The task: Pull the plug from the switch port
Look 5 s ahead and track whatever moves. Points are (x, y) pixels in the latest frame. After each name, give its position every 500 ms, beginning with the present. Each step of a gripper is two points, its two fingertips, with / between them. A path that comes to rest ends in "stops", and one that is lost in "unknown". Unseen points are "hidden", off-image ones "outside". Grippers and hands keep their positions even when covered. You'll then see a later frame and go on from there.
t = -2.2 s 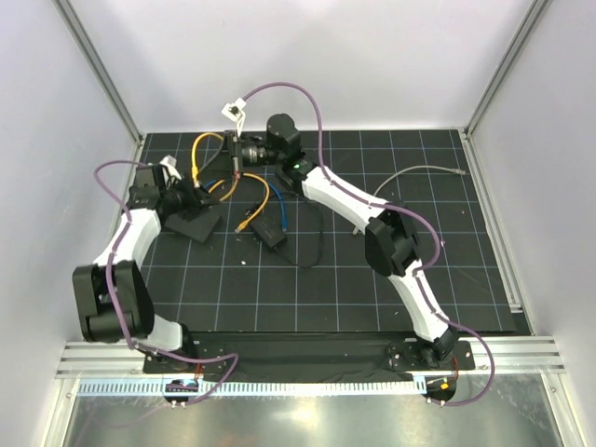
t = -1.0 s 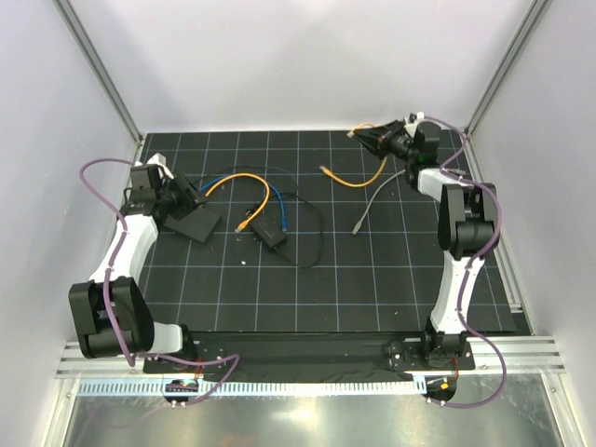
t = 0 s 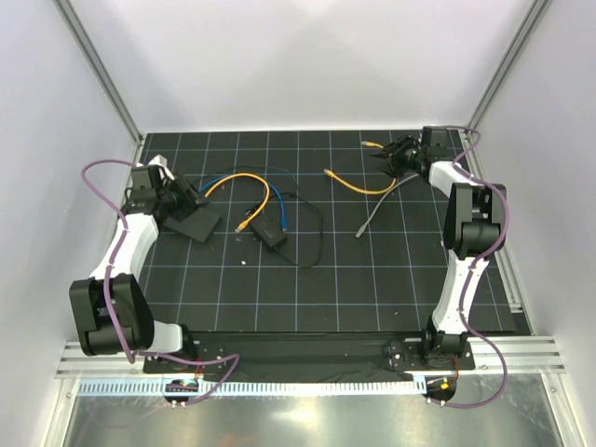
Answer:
black network switch: (192, 221) (192, 221) (192, 221) (192, 221) (192, 221) (192, 221) (192, 221) (191, 226) (192, 232) stops
left gripper: (205, 198)/(192, 210) (197, 203)/(181, 218) (187, 210)/(172, 226) (186, 214)/(168, 230) (179, 200)/(160, 222) (177, 197)/(157, 219) (173, 192)/(153, 216) (174, 199)/(154, 221) (176, 205)/(155, 226) (174, 204)/(154, 226) (186, 216)/(165, 239)
right gripper: (372, 154)/(380, 169) (331, 131)/(332, 152) (239, 160)/(234, 173) (218, 178)/(211, 193) (215, 182)/(208, 198) (214, 187)/(207, 204) (213, 192)/(206, 208) (213, 198)/(206, 216) (214, 204)/(208, 221) (213, 195)/(207, 209) (208, 203)/(204, 215)

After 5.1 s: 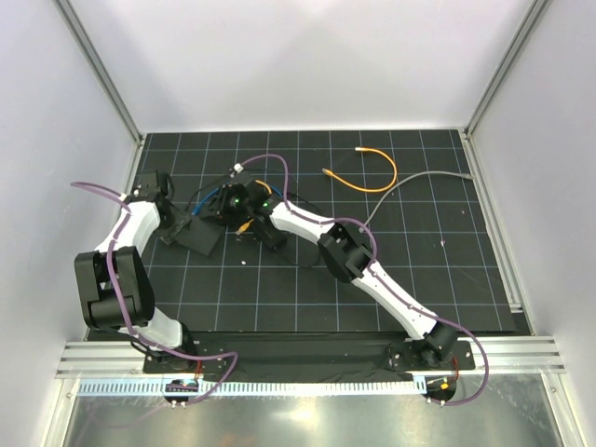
yellow ethernet cable: (243, 201) (243, 201) (243, 200) (242, 199) (242, 197) (247, 191) (251, 185) (247, 157) (316, 108) (383, 125) (416, 163)
left gripper: (189, 220)/(169, 242) (191, 224)/(171, 245) (191, 221)/(170, 242) (192, 218)/(173, 235) (195, 214)/(174, 230) (196, 213)/(177, 228) (197, 214)/(177, 229) (192, 203)/(173, 218) (193, 201)/(175, 214) (197, 199)/(181, 210) (198, 197)/(183, 209)
right gripper: (207, 206)/(203, 217) (205, 207)/(202, 217) (203, 210)/(201, 216) (202, 210)/(201, 215) (202, 209)/(201, 213) (209, 200)/(209, 204) (214, 196)/(214, 200) (207, 163)/(208, 167) (268, 120)/(269, 125) (337, 125)/(339, 129) (373, 153)/(377, 160)

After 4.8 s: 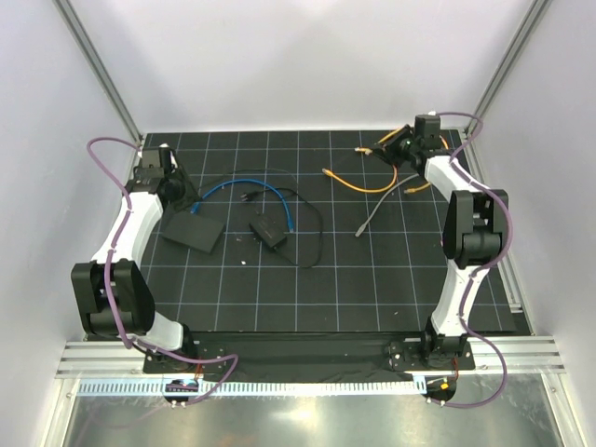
yellow ethernet cable: (418, 156) (413, 179) stops
left gripper: (198, 197)/(183, 209) (198, 197)/(183, 209) (197, 197)/(182, 210) (180, 195)/(160, 210) (184, 192)/(162, 205) (185, 188)/(162, 197) (183, 191)/(160, 197) (185, 193)/(163, 198) (192, 199)/(170, 204) (197, 201)/(176, 207) (197, 204)/(176, 208)
right gripper: (372, 147)/(373, 152) (377, 165)/(384, 177) (359, 149)/(364, 166) (269, 152)/(267, 167) (236, 175)/(232, 190) (231, 183)/(228, 198) (215, 204)/(212, 219) (210, 218)/(207, 235) (210, 220)/(206, 236) (209, 220)/(205, 237) (205, 220)/(200, 236)

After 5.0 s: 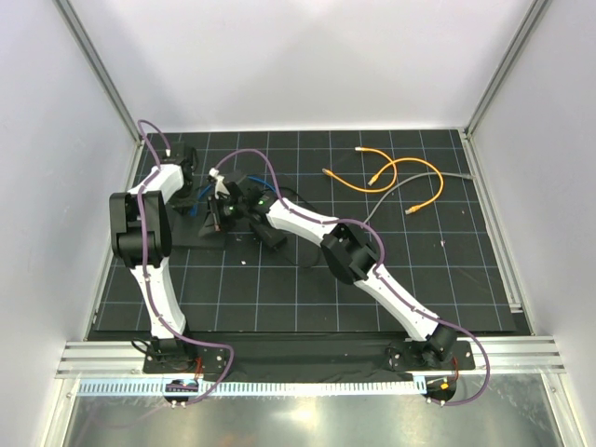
black network switch: (197, 231) (197, 231) (195, 227) (196, 223) (198, 220) (203, 220) (209, 222) (209, 225) (206, 230) (201, 232) (196, 232)
blue ethernet cable: (249, 193) (249, 193) (248, 190) (248, 188) (249, 186) (251, 185) (252, 186) (254, 187) (256, 189) (262, 197) (268, 210)
left gripper: (197, 204)/(176, 209) (197, 204)/(176, 209) (195, 200)/(175, 204) (195, 197)/(177, 200) (199, 193)/(180, 197) (202, 195)/(183, 198) (205, 197)/(185, 201) (207, 198)/(187, 202) (209, 199)/(189, 205) (212, 197)/(192, 203) (214, 193)/(195, 199)
right gripper: (205, 220)/(199, 236) (204, 221)/(198, 235) (205, 218)/(200, 231) (206, 216)/(201, 229) (207, 214)/(203, 228) (219, 199)/(216, 214) (227, 187)/(223, 202) (217, 196)/(214, 212) (214, 201)/(210, 217) stops

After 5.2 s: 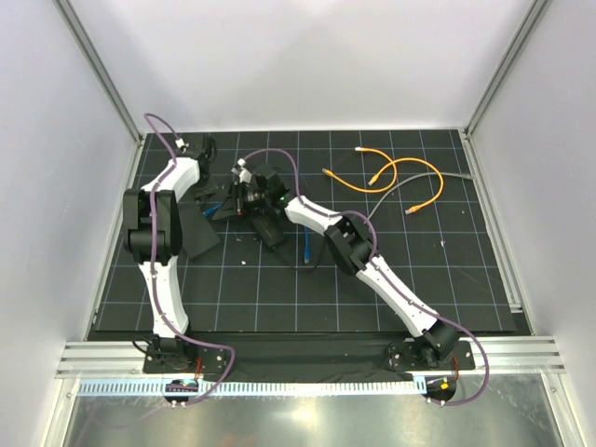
left gripper: (215, 191)/(196, 197) (205, 185)/(186, 193) (202, 216)/(183, 227) (200, 228)/(182, 241) (200, 230)/(182, 243) (199, 232)/(181, 245) (199, 221)/(181, 233) (198, 206)/(180, 218) (196, 211)/(178, 224) stops
right gripper: (216, 204)/(211, 220) (219, 195)/(215, 209) (213, 203)/(211, 216) (209, 205)/(207, 216) (205, 205)/(205, 216) (202, 206)/(203, 215) (201, 206)/(202, 215) (201, 206)/(202, 213) (202, 205)/(203, 210) stops

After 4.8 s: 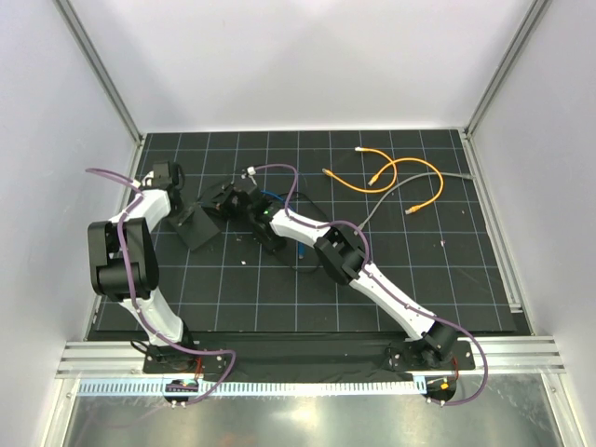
black network switch: (195, 223) (195, 222) (196, 221) (201, 215) (210, 203) (201, 231) (200, 235) stops
left gripper: (194, 210)/(177, 225) (194, 210)/(177, 225) (193, 211)/(177, 227) (191, 215)/(175, 232) (191, 223)/(173, 240) (202, 205)/(182, 220) stops
right gripper: (204, 202)/(205, 207) (204, 201)/(205, 206) (205, 200)/(206, 205) (210, 194)/(211, 199) (220, 184)/(221, 188) (207, 207)/(207, 212) (205, 209)/(206, 217) (208, 203)/(212, 215) (204, 204)/(207, 217) (201, 206)/(204, 216) (200, 208)/(201, 214)

